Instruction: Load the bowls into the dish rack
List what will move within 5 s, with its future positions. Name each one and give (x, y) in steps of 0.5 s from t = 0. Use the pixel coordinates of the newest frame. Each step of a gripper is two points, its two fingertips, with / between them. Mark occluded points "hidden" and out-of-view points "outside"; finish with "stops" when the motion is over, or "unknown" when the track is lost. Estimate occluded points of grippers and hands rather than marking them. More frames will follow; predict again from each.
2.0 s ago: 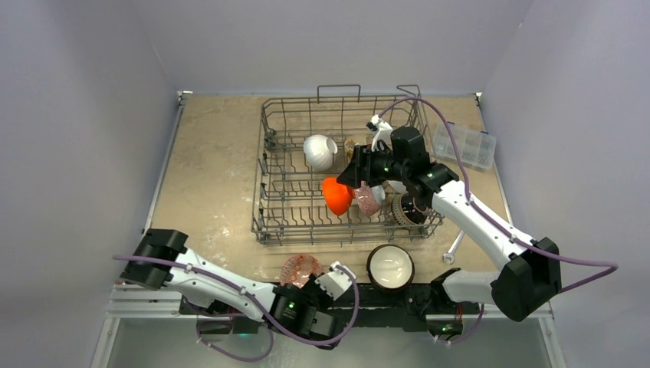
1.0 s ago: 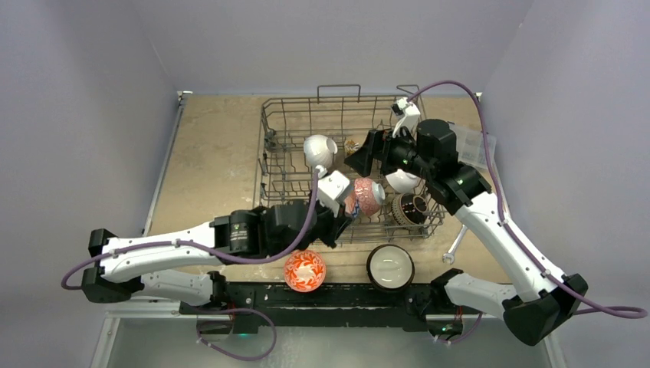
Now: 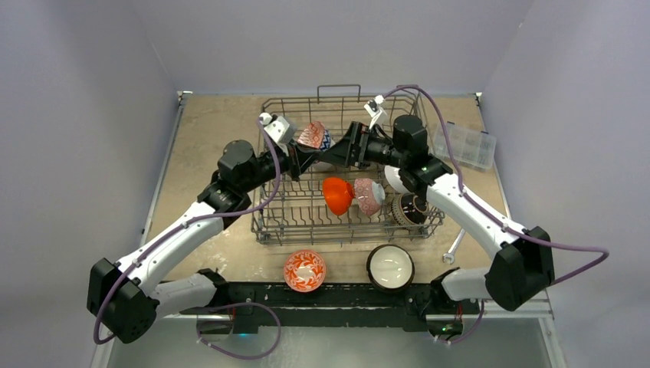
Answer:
blue zigzag bowl with red patterned inside: (314, 139) (311, 137) (311, 141) (313, 145) (323, 151) (335, 151) (334, 154) (328, 165) (331, 175) (333, 185) (336, 191)
wire dish rack: (346, 169) (346, 169) (346, 169) (346, 169) (346, 169) (346, 169) (346, 169) (349, 169) (356, 169) (363, 169) (368, 169)
white ribbed bowl: (320, 151) (320, 151) (320, 151) (320, 151) (320, 151) (320, 151) (320, 151) (322, 152) (328, 152) (333, 152) (337, 152)
solid orange bowl: (338, 196) (338, 196) (338, 196) (338, 196) (338, 196) (338, 196) (338, 196) (341, 196) (349, 196) (357, 196) (363, 196)
pink patterned bowl: (369, 196) (369, 196) (369, 196) (369, 196) (369, 196) (369, 196) (369, 196) (371, 196) (379, 195) (387, 195) (392, 194)
plain white bowl: (402, 176) (402, 176) (402, 176) (402, 176) (402, 176) (402, 176) (402, 176) (404, 176) (410, 174) (416, 173) (420, 173)
tan floral bowl: (357, 151) (357, 151) (357, 151) hidden hidden hidden hidden hidden hidden hidden (378, 149)
robot's left gripper: (321, 150)/(322, 151) (322, 152)/(322, 154) (321, 159)/(322, 160) (320, 163)/(321, 165) (312, 156)/(324, 171) (274, 154)/(299, 160) (259, 177)/(265, 175) (268, 177)/(269, 176) (280, 175)/(280, 174) (278, 179)/(289, 171) (238, 170)/(263, 162)
robot's right gripper: (320, 156)/(333, 158) (314, 147)/(324, 150) (314, 147)/(321, 152) (315, 151)/(321, 156) (328, 159)/(337, 165) (337, 155)/(350, 157) (333, 158)/(347, 158) (319, 167)/(335, 164) (318, 169)/(337, 164) (325, 180)/(345, 175) (325, 198)/(347, 193)

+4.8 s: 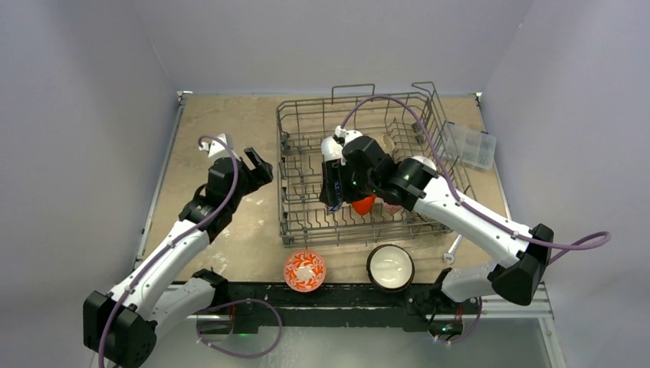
blue zigzag bowl with red patterned inside: (335, 191) (336, 192) (337, 193) (336, 192) (335, 190) (332, 191) (330, 192) (322, 191) (314, 190) stops
robot's left gripper: (247, 175)/(270, 166) (229, 173)/(257, 168) (227, 172)/(255, 168) (229, 173)/(257, 171) (229, 173)/(257, 171) (229, 173)/(257, 171) (229, 173)/(257, 171) (245, 173)/(271, 174) (272, 165)/(290, 170) (316, 183)/(327, 189) (323, 195)/(334, 202)
robot's right gripper: (322, 196)/(344, 191) (328, 198)/(351, 193) (327, 196)/(350, 191) (327, 195)/(350, 190) (330, 195)/(352, 189) (330, 196)/(352, 189) (345, 201)/(363, 193) (354, 196)/(354, 196) (341, 172)/(362, 168) (354, 172)/(373, 171) (357, 175)/(380, 172)

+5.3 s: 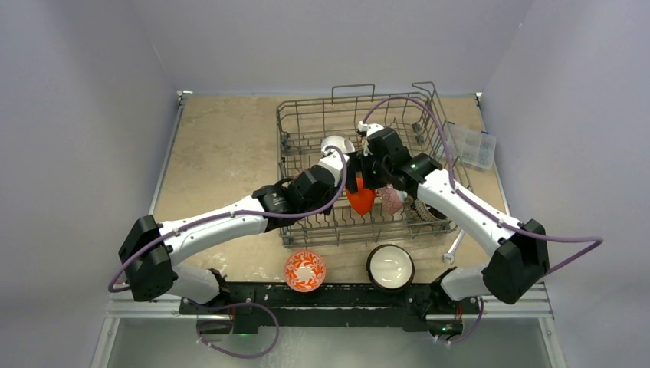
blue zigzag bowl with red patterned inside: (313, 189) (313, 186) (319, 190) (324, 195) (330, 194) (333, 192) (333, 190) (335, 187) (339, 183) (342, 184) (345, 188)
robot's left gripper: (327, 193)/(334, 197) (332, 195)/(334, 196) (329, 189)/(330, 190) (333, 194)/(334, 194) (333, 187)/(333, 187) (334, 182)/(335, 181) (325, 178)/(326, 177) (332, 176)/(332, 176) (334, 172)/(335, 171) (341, 172)/(342, 171) (338, 181)/(338, 180)

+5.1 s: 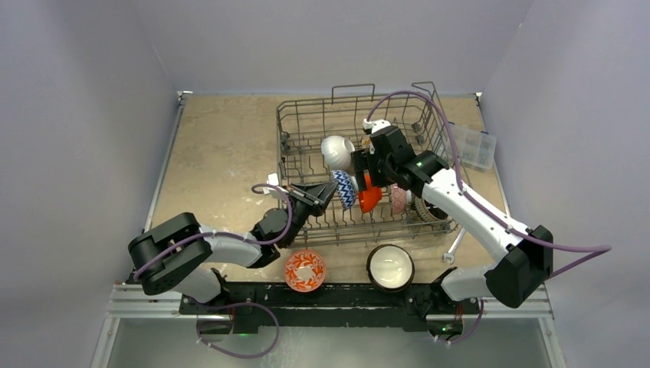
blue zigzag bowl with red patterned inside: (345, 189) (347, 187) (349, 184) (357, 187) (366, 191) (364, 193) (357, 199) (352, 203) (349, 203) (345, 200) (343, 195)
robot's left gripper: (338, 182)/(338, 181) (336, 182)/(336, 182) (349, 179)/(349, 178) (355, 178)/(356, 177) (361, 183)/(361, 183) (357, 179)/(357, 179) (353, 175)/(353, 175) (346, 164)/(346, 164) (349, 159)/(361, 163) (359, 197)/(373, 209) (366, 211)/(368, 213)
robot's right gripper: (358, 182)/(384, 174) (355, 178)/(381, 170) (352, 177)/(378, 168) (356, 172)/(382, 164) (355, 169)/(382, 161) (356, 167)/(383, 160) (356, 168)/(383, 160) (357, 174)/(383, 166) (367, 177)/(393, 173) (381, 172)/(402, 174) (379, 173)/(399, 174)

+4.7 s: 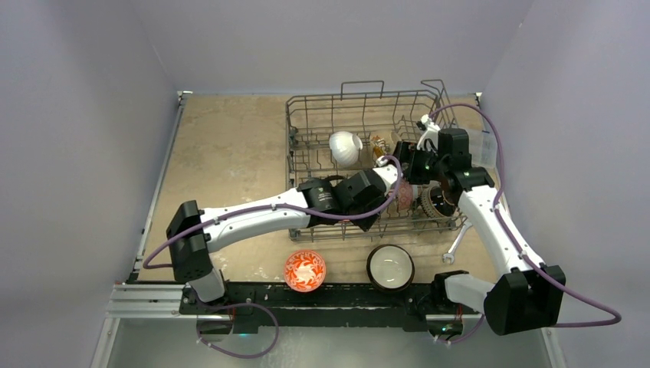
blue zigzag bowl with red patterned inside: (341, 194) (344, 195) (338, 167) (348, 187) (349, 186) (346, 187) (345, 187) (349, 185) (351, 185) (349, 187) (347, 189)
robot's left gripper: (362, 208)/(373, 218) (366, 210)/(367, 211) (352, 169)/(353, 170) (350, 177)/(350, 177) (346, 173)/(346, 173) (342, 174)/(342, 173) (342, 176)/(342, 175) (353, 175)/(353, 174) (349, 177)/(350, 176) stops
robot's right gripper: (379, 173)/(400, 174) (379, 173)/(399, 174) (378, 172)/(399, 170) (361, 176)/(380, 172) stops

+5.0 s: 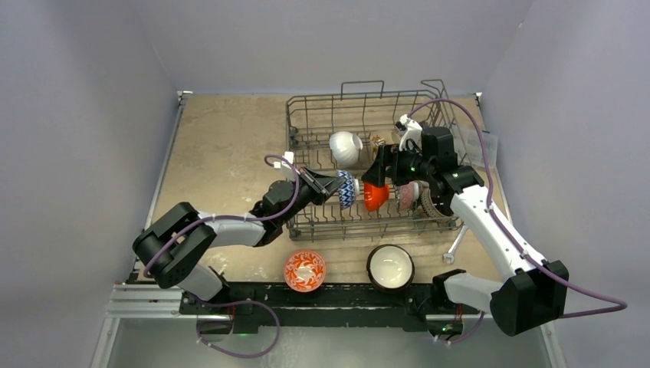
robot's left gripper: (345, 179)/(346, 179) (341, 189)/(350, 180) (321, 172)/(341, 164) (280, 167)/(305, 159) (278, 173)/(303, 166) (277, 174)/(302, 167) (269, 173)/(295, 166) (270, 172)/(297, 174) (313, 210)/(327, 231) (318, 270)/(329, 294) (307, 282)/(317, 299)
robot's right gripper: (363, 177)/(384, 173) (363, 177)/(384, 173) (356, 174)/(378, 168) (337, 184)/(360, 174) (335, 185)/(352, 178) (340, 185)/(353, 180) (342, 190)/(358, 184) (343, 184)/(364, 178) (347, 181)/(365, 177) stops

